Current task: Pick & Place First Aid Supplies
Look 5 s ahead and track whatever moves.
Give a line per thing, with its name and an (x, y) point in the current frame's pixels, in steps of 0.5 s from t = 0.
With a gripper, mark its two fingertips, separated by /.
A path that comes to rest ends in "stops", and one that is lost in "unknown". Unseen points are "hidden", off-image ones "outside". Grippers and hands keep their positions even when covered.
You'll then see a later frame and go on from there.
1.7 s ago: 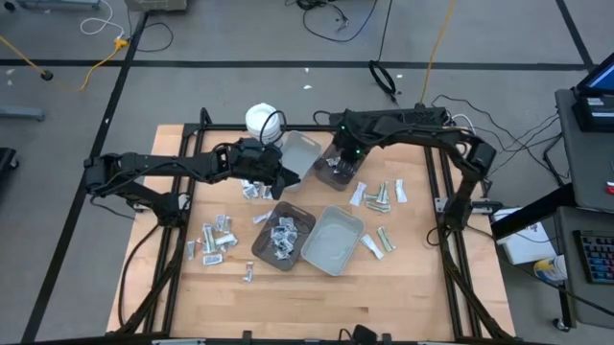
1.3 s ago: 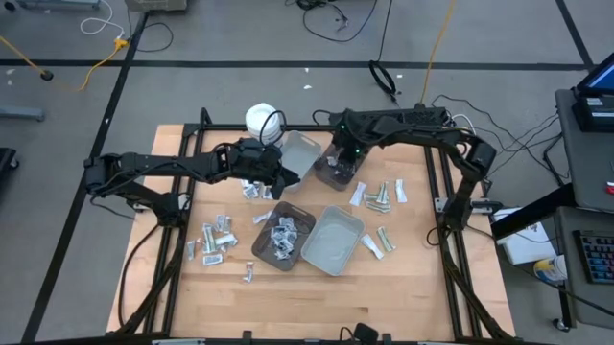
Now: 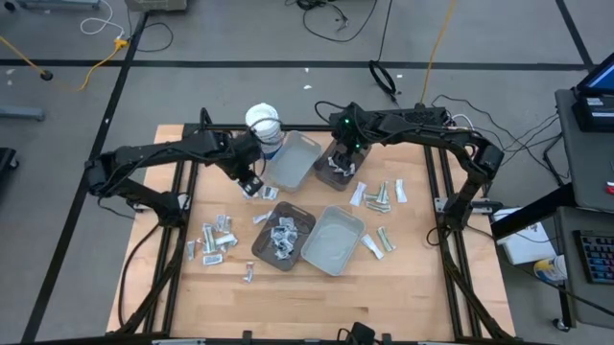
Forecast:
small white first aid packet: (250, 192) (250, 192) hidden hidden hidden hidden hidden (296, 190) (300, 188) (315, 174) (330, 158)
robot's left gripper: (248, 178)/(252, 182) (247, 185)/(250, 189) (248, 193)/(251, 198) (248, 195)/(248, 195) (277, 184)/(277, 184) (291, 189)/(291, 189) (296, 185)/(296, 186) (298, 192)/(298, 192) stops
robot's right gripper: (331, 156)/(339, 140) (330, 155)/(338, 139) (330, 155)/(338, 139) (330, 155)/(338, 139) (329, 159)/(335, 142) (320, 173)/(322, 155) (302, 190)/(297, 170) (297, 196)/(293, 181) (295, 190)/(295, 189) (316, 171)/(316, 171) (340, 146)/(340, 146)

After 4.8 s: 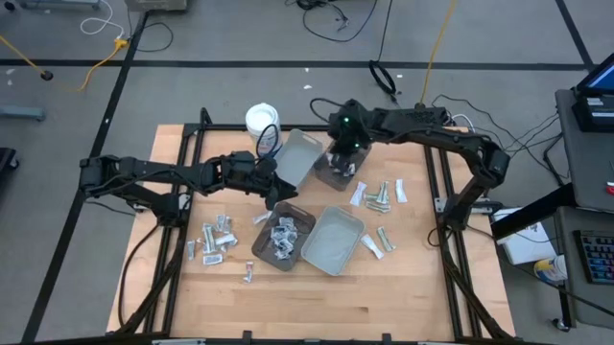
robot's left gripper: (297, 189)/(298, 194) (297, 189)/(298, 194) (297, 189)/(298, 194) (297, 189)/(298, 194) (290, 189)/(293, 192) (258, 188)/(265, 192) (233, 199)/(241, 202) (230, 186)/(238, 188) (234, 174)/(242, 177) (241, 177)/(248, 181) (244, 183)/(250, 186)
robot's right gripper: (330, 151)/(330, 151) (341, 146)/(341, 146) (336, 154)/(336, 154) (333, 158)/(336, 152) stops

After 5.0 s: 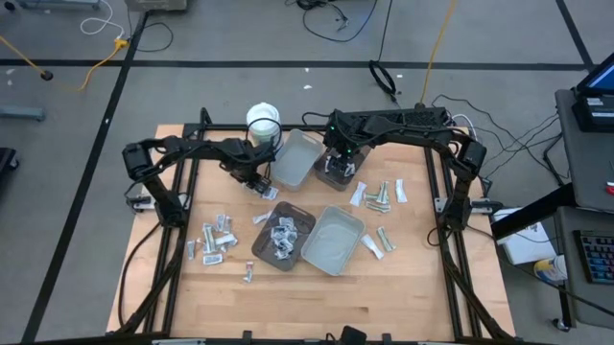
small white first aid packet: hidden hidden hidden hidden hidden (299, 183) (300, 187) (301, 187) (310, 180) (326, 167) (339, 156)
robot's left gripper: (244, 183)/(250, 186) (245, 184)/(245, 184) (246, 185)/(246, 185) (266, 189)/(266, 189) (294, 173)/(294, 173) (300, 183)/(300, 183) (301, 186)/(301, 186) (301, 184)/(301, 185) (300, 181)/(302, 183) (299, 176)/(303, 180) (299, 176)/(302, 180)
robot's right gripper: (331, 161)/(336, 148) (331, 161)/(336, 148) (331, 161)/(336, 148) (325, 169)/(328, 156) (309, 176)/(308, 161) (304, 187)/(299, 170) (302, 193)/(298, 181) (301, 187)/(301, 186) (311, 179)/(311, 179) (332, 162)/(332, 162) (344, 150)/(344, 150)

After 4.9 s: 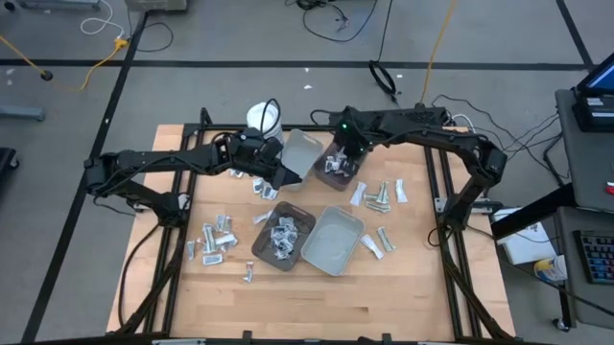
robot's left gripper: (299, 176)/(302, 180) (299, 176)/(302, 180) (298, 179)/(301, 182) (271, 187)/(279, 191) (241, 183)/(252, 188) (231, 166)/(242, 171) (226, 158)/(236, 164) (230, 167)/(240, 172) (233, 171)/(241, 176) (238, 177)/(239, 177) (245, 176)/(245, 176)
robot's right gripper: (344, 151)/(344, 151) (339, 155)/(339, 155) (337, 158)/(339, 150) (334, 159)/(339, 145) (330, 159)/(335, 145) (330, 159)/(335, 145) (330, 159)/(335, 145) (330, 159)/(335, 145) (330, 159)/(334, 144) (327, 156)/(331, 142) (324, 158)/(328, 144)

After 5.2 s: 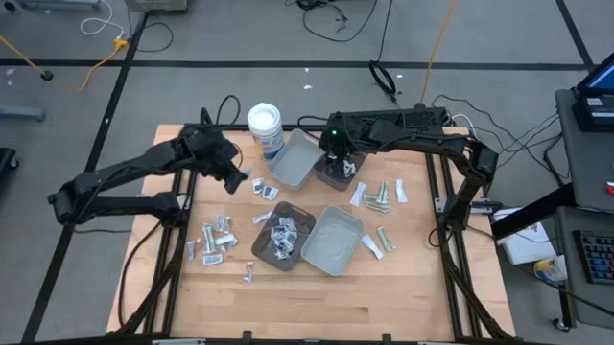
small white first aid packet: (246, 172) (283, 171) (301, 168) (309, 167) (315, 171) (330, 164) (338, 159) stops
robot's left gripper: (247, 176)/(248, 176) (284, 175)/(284, 175) (307, 171)/(307, 171) (307, 171)/(307, 171) (299, 171)/(301, 175) (297, 175)/(300, 181) (297, 175)/(300, 181) (297, 175)/(300, 181) (296, 175)/(299, 182) (273, 177)/(281, 179) (248, 176)/(258, 176)
robot's right gripper: (324, 159)/(328, 144) (310, 165)/(309, 150) (310, 170)/(307, 156) (309, 166)/(309, 165) (315, 169)/(315, 169) (337, 158)/(337, 158) (350, 154)/(350, 154) (343, 154)/(343, 154) (339, 159)/(343, 147) stops

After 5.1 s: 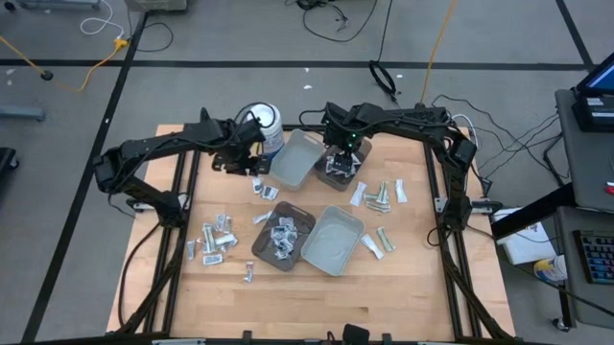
small white first aid packet: (258, 186) (258, 186) (258, 186) (258, 186) hidden hidden (288, 173) (299, 182) stops
robot's left gripper: (248, 174)/(257, 175) (248, 177)/(258, 179) (253, 186)/(262, 187) (255, 185)/(260, 186) (250, 182)/(250, 183) (256, 173)/(256, 173) (285, 175)/(285, 175) (301, 179)/(301, 179) stops
robot's right gripper: (339, 160)/(343, 146) (339, 160)/(342, 146) (339, 160)/(342, 146) (338, 160)/(341, 146) (335, 164)/(337, 150) (331, 166)/(334, 151) (307, 162)/(309, 148) (302, 175)/(302, 159) (305, 185)/(303, 171) (302, 186)/(300, 173) (302, 179)/(302, 178)

